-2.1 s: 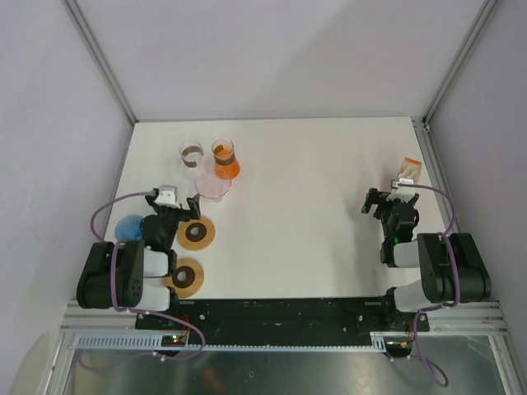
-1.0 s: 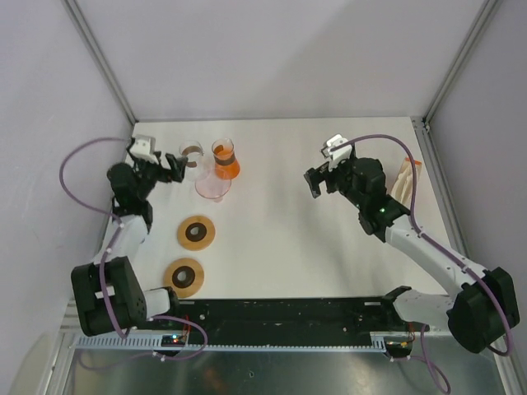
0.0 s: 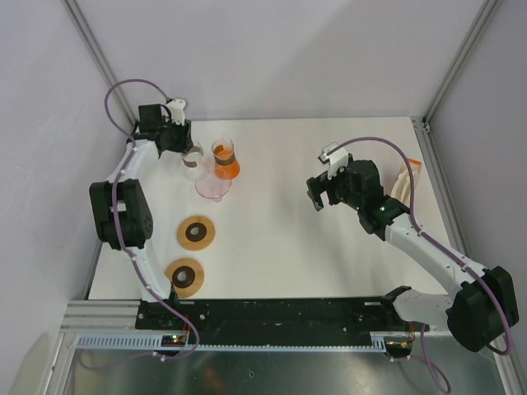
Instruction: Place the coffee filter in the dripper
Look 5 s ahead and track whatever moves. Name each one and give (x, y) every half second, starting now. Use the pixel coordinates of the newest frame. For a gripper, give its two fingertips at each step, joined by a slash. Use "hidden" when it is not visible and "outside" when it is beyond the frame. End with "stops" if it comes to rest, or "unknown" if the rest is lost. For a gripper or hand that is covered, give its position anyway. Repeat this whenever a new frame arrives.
clear glass carafe: (192, 160) (195, 160) (195, 160) (211, 170) (237, 186) (264, 202) (277, 221) (277, 233) stops
robot's left gripper: (183, 143)/(193, 145) (187, 146)/(188, 146) (187, 147)/(187, 147) (182, 138)/(182, 138) (183, 117)/(183, 117) (247, 154)/(247, 154) (277, 212)/(277, 212) (278, 216)/(278, 218) (264, 170)/(274, 187) (181, 183)/(194, 191) (178, 221)/(190, 226)
robot's right gripper: (308, 192)/(332, 176) (309, 192)/(333, 176) (310, 191)/(334, 176) (309, 192)/(333, 176) (310, 190)/(334, 175) (323, 179)/(350, 170) (326, 177)/(353, 170) (325, 179)/(351, 171) (323, 180)/(348, 172) (322, 184)/(346, 174) (323, 185)/(347, 176)

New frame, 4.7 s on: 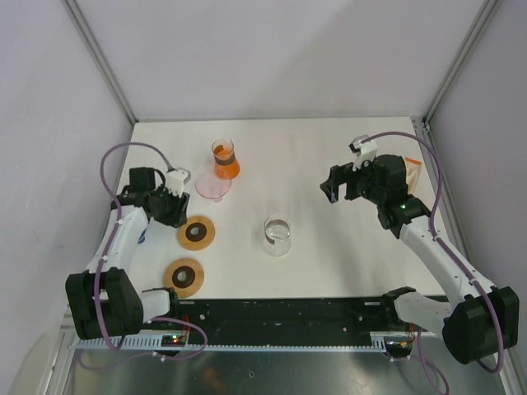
wooden dripper holder ring: (196, 233) (196, 233) (196, 233) (196, 233) (194, 232) (185, 227) (177, 206) (227, 213) (278, 227) stops
robot's left gripper: (175, 216)/(186, 221) (185, 218)/(195, 223) (187, 219)/(196, 225) (186, 225)/(194, 230) (190, 227)/(191, 227) (182, 223)/(182, 223) (166, 202)/(166, 202) (236, 192)/(236, 192) (279, 218)/(279, 218) stops

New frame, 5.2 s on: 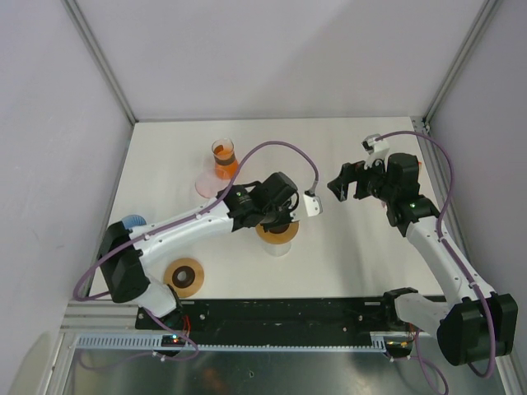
pink glass dripper cone: (213, 185) (213, 185) (213, 185) (213, 185) (213, 185) (214, 185) (218, 185) (222, 185) (238, 177) (250, 177) (268, 175)
robot's left gripper: (277, 217)/(277, 217) (276, 219)/(276, 220) (274, 207)/(278, 221) (252, 164)/(265, 185) (187, 151)/(207, 159) (194, 175)/(208, 180) (208, 180)/(208, 180) (207, 177)/(207, 177) (230, 172)/(230, 172) (236, 174)/(236, 174) (223, 150)/(245, 160)
robot's right gripper: (329, 184)/(352, 176) (329, 184)/(352, 176) (329, 184)/(352, 176) (328, 185)/(351, 177) (327, 185)/(350, 177) (328, 185)/(350, 178) (328, 185)/(350, 178) (305, 174)/(327, 166) (247, 170)/(270, 159) (262, 169)/(262, 169) (283, 168)/(283, 168)

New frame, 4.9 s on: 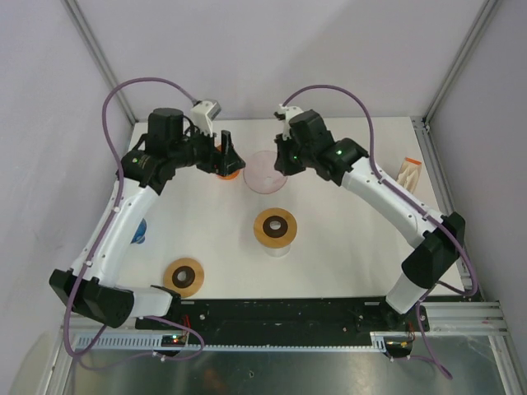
pink glass dripper cone: (265, 173) (283, 188) (278, 208) stops
robot's left gripper: (225, 156)/(245, 164) (221, 145)/(244, 158) (244, 173)/(256, 184) (249, 185)/(249, 210) (258, 203)/(246, 228) (260, 214)/(252, 229) (263, 219)/(260, 222) (263, 220)/(261, 223) (264, 221)/(262, 224) (266, 224)/(265, 227) (268, 225)/(266, 228)
robot's right gripper: (277, 167)/(277, 167) (291, 183)/(291, 183) (285, 202)/(285, 202) stops

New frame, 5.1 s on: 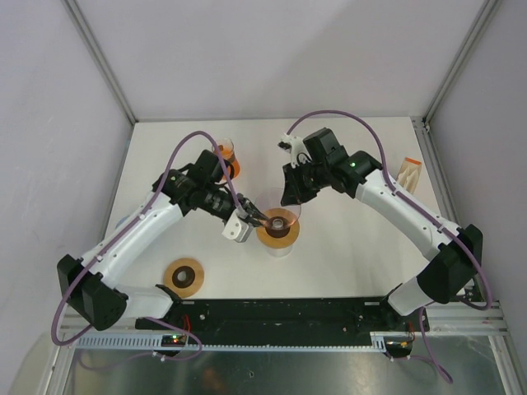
clear glass carafe: (278, 236) (280, 236) (280, 236) (277, 235) (276, 235) (276, 235) (276, 234) (279, 229) (294, 212) (306, 198) (309, 194)
wooden dripper holder ring: (278, 228) (279, 227) (279, 227) (275, 226) (274, 226) (274, 225) (274, 224) (278, 219) (295, 200) (309, 184) (312, 180)
pink glass dripper cone: (278, 208) (278, 210) (278, 210) (275, 209) (274, 208) (274, 207) (274, 206) (276, 201) (296, 182) (313, 165) (317, 160)
robot's left gripper: (268, 225)/(267, 228) (269, 225)/(267, 229) (269, 223)/(267, 227) (268, 217)/(260, 232) (260, 207)/(254, 225) (258, 205)/(252, 224) (252, 202)/(248, 221) (242, 195)/(239, 214) (236, 191)/(235, 210) (232, 187)/(232, 206) (224, 184)/(227, 201)
robot's right gripper: (283, 203)/(283, 203) (283, 204)/(283, 204) (284, 204)/(284, 203) (282, 203)/(282, 203) (281, 203)/(282, 202) (278, 204)/(287, 200) (283, 203)/(286, 201) (286, 197)/(288, 196) (304, 181)/(305, 181) (323, 164)/(327, 164) (321, 163)/(333, 162)

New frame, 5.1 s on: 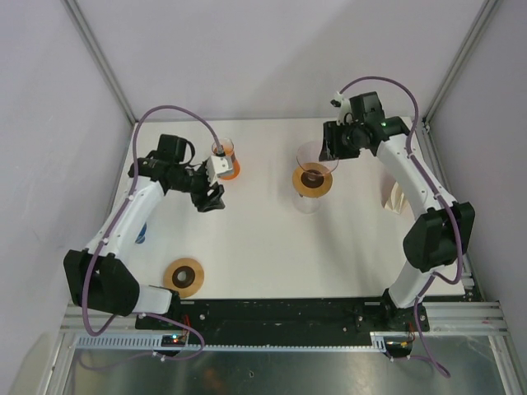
orange glass carafe: (226, 160) (226, 160) (226, 160) (226, 159) (236, 177) (261, 222) (263, 244) stops
robot's left gripper: (220, 189)/(224, 206) (211, 173)/(219, 187) (222, 146)/(232, 158) (229, 153)/(233, 158) (237, 172)/(237, 172) (264, 227)/(264, 227) (266, 246)/(264, 254) (268, 205)/(269, 229) (178, 171)/(196, 184) (112, 222)/(133, 224) (180, 233)/(189, 247)
robot's right gripper: (321, 159)/(333, 158) (318, 144)/(338, 141) (331, 140)/(358, 136) (336, 152)/(363, 148) (336, 153)/(363, 148) (334, 155)/(360, 150) (334, 155)/(360, 150) (333, 155)/(360, 150) (333, 159)/(359, 153) (331, 160)/(357, 154) (328, 162)/(354, 156)

